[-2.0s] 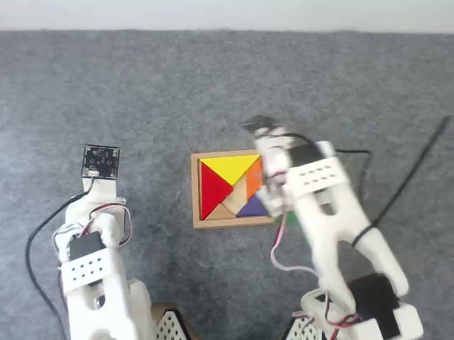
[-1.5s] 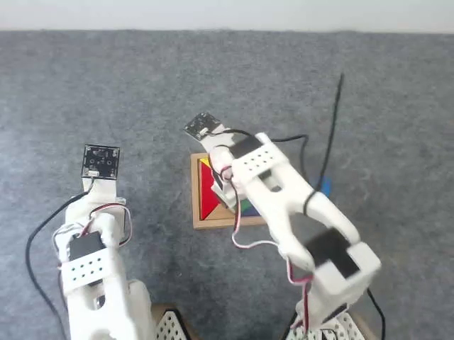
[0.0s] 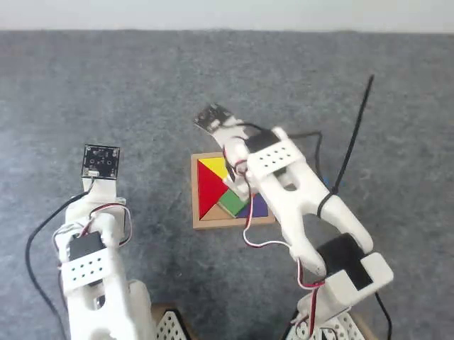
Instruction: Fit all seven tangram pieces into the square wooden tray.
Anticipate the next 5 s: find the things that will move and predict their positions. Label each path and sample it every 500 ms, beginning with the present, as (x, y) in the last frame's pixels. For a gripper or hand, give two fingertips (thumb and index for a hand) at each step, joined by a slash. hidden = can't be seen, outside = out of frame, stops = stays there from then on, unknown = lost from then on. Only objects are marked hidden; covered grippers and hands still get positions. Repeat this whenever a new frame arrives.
small blue triangle tangram piece: (320, 189) (320, 189) (320, 189) (321, 189) (315, 173) (274, 95) hidden hidden hidden (265, 79) (265, 79)
left gripper: (104, 215)/(112, 215) (104, 215)/(112, 215) (104, 215)/(112, 215) (104, 215)/(112, 215) (104, 215)/(112, 215) (104, 215)/(112, 215) (104, 215)/(112, 215) (104, 215)/(112, 215) (101, 212)/(109, 212) (136, 130)/(145, 132) (196, 95)/(206, 98)
right gripper: (238, 195)/(258, 180) (273, 188)/(293, 177) (303, 183)/(325, 177) (314, 187)/(335, 187) (312, 184)/(324, 185) (269, 182)/(278, 180) (253, 154)/(263, 151) (259, 103)/(274, 99) (261, 100)/(278, 95) (321, 103)/(336, 98) (360, 131)/(372, 130)

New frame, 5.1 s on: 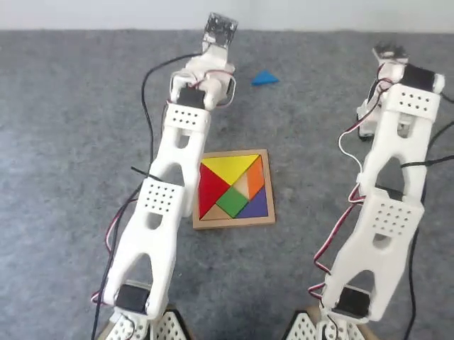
small blue triangle tangram piece: (265, 79) (265, 79) (265, 79) (265, 79) (265, 79) (265, 79) (265, 79) (265, 79) (265, 79) (265, 79) (281, 130)
left gripper: (209, 89)/(218, 91) (175, 97)/(185, 99) (142, 105)/(153, 107) (109, 113)/(121, 115) (108, 188)/(118, 189) (110, 220)/(119, 221) (129, 220)/(137, 223) (135, 220)/(143, 223) (137, 220)/(145, 222) (143, 220)/(151, 225) (142, 220)/(151, 225)
right gripper: (367, 137)/(379, 136) (360, 154)/(372, 152) (352, 172)/(364, 168) (344, 189)/(357, 183) (333, 220)/(346, 215) (328, 235)/(340, 231) (326, 231)/(337, 227) (325, 235)/(336, 231) (325, 241)/(336, 237) (320, 241)/(331, 236) (318, 242)/(329, 236)
human hand: outside outside outside outside outside outside outside outside (345, 139)/(335, 108) (262, 116)/(266, 80) outside

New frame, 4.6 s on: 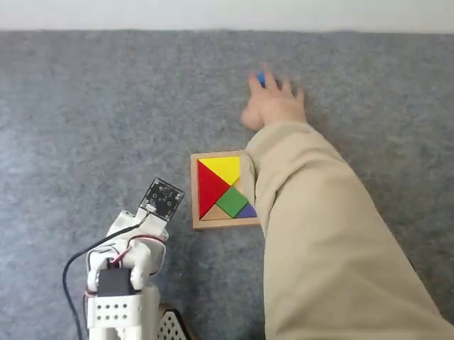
small blue triangle tangram piece: (265, 79) (285, 143) (305, 207) hidden (309, 220) (310, 218) (311, 216) (312, 209) (312, 201) (312, 196) (312, 194)
left gripper: (144, 220)/(152, 225) (142, 220)/(150, 225) (140, 220)/(149, 224) (140, 220)/(148, 224) (131, 221)/(139, 225) (128, 222)/(137, 225) stops
right gripper: (319, 242)/(330, 236) (318, 242)/(329, 236) (317, 242)/(328, 236) (313, 243)/(324, 236) (321, 241)/(332, 235) (320, 234)/(334, 230) (316, 225)/(333, 222) (316, 214)/(334, 212) (317, 203)/(336, 202) (318, 197)/(336, 196) (319, 197)/(337, 196)

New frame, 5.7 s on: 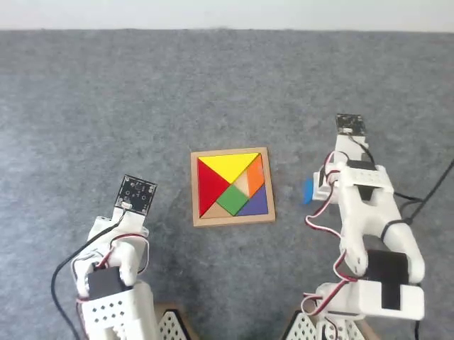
small blue triangle tangram piece: (311, 191) (304, 194) (304, 194) (310, 196) (309, 207) stops
right gripper: (319, 196)/(337, 196) (309, 193)/(326, 191) (297, 194)/(316, 188) (313, 196)/(329, 188) (312, 204)/(327, 194) (312, 201)/(328, 193) (299, 211)/(316, 202) stops

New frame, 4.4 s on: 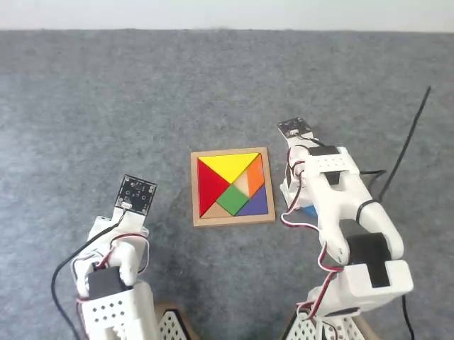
small blue triangle tangram piece: (310, 208) (309, 210) (301, 205) (263, 194) (246, 187) (246, 186) (248, 193) (249, 200) (247, 201) hidden (245, 195)
left gripper: (124, 222)/(133, 225) (124, 222)/(133, 225) (124, 222)/(133, 225) (124, 222)/(133, 225) (125, 222)/(133, 225) (126, 222)/(134, 225) (126, 222)/(134, 225) (126, 222)/(134, 225) (126, 222)/(134, 225) (126, 222)/(134, 225) (137, 212)/(145, 216)
right gripper: (300, 211)/(316, 203) (302, 211)/(316, 205) (293, 208)/(307, 201) (255, 196)/(269, 189) (238, 189)/(252, 182) (239, 188)/(253, 182) (240, 192)/(255, 185) (239, 196)/(255, 187) (252, 210)/(267, 200) (250, 209)/(265, 200) (314, 194)/(329, 190)

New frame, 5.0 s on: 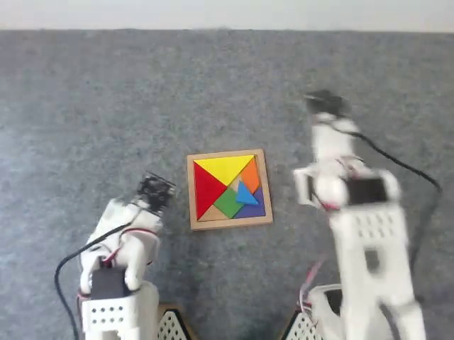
small blue triangle tangram piece: (245, 195) (247, 196) hidden hidden hidden hidden (239, 186) stops
left gripper: (137, 212)/(145, 216) (211, 199)/(218, 207) (234, 194)/(240, 202) (232, 190)/(239, 197) (204, 190)/(212, 196) (170, 192)/(179, 195) (140, 198)/(150, 200) (136, 203)/(146, 204) stops
right gripper: (314, 194)/(329, 190) (334, 202)/(348, 202) (353, 204)/(365, 209) (354, 204)/(366, 209) (343, 201)/(356, 204) (331, 198)/(343, 199) (318, 203)/(329, 200) (316, 237)/(326, 232) stops

